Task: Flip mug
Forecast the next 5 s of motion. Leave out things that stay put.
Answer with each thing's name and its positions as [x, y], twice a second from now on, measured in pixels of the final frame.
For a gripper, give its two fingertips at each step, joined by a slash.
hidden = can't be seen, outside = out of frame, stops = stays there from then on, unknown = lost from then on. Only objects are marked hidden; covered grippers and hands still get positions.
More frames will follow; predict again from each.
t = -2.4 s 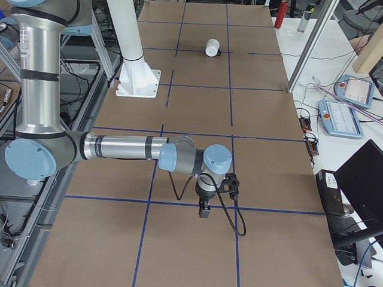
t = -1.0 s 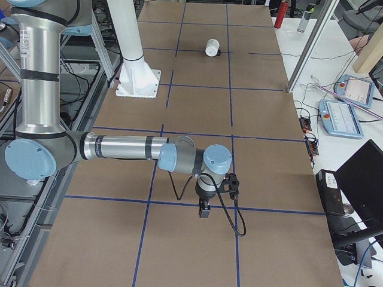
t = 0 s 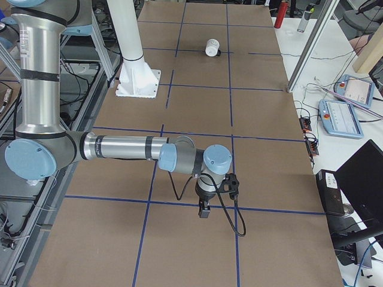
robot's left gripper: [223, 1]/[222, 5] [218, 14]/[218, 17] [213, 26]/[216, 27] [213, 32]/[216, 29] [214, 38]/[216, 34] [211, 44]/[213, 40] [213, 46]/[216, 42] [214, 47]/[216, 43] [213, 47]/[215, 45] [210, 48]/[212, 45] [210, 48]/[211, 46]

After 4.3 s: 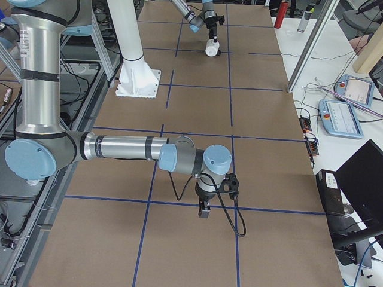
white mug: [212, 48] [212, 48] [211, 48] [213, 49] [216, 50] [219, 54] [222, 63] [222, 71] [218, 77] [214, 79] [209, 81]
robot's left gripper: [211, 47]/[213, 45] [210, 48]/[211, 45] [210, 48]/[211, 46] [210, 44]/[210, 44] [212, 44]/[212, 43] [219, 48]/[219, 48] [225, 59]/[225, 59] [223, 71]/[224, 71] [220, 78]/[221, 78] [215, 80]/[216, 80] [212, 82]/[213, 83]

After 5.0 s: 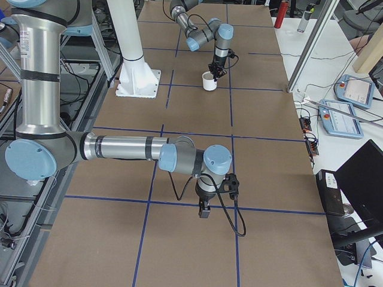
robot's left gripper: [212, 82]/[213, 83] [211, 83]/[212, 83] [209, 75]/[217, 80] [217, 51]/[225, 55] [228, 28]/[230, 34] [235, 9]/[232, 16] outside outside outside outside outside

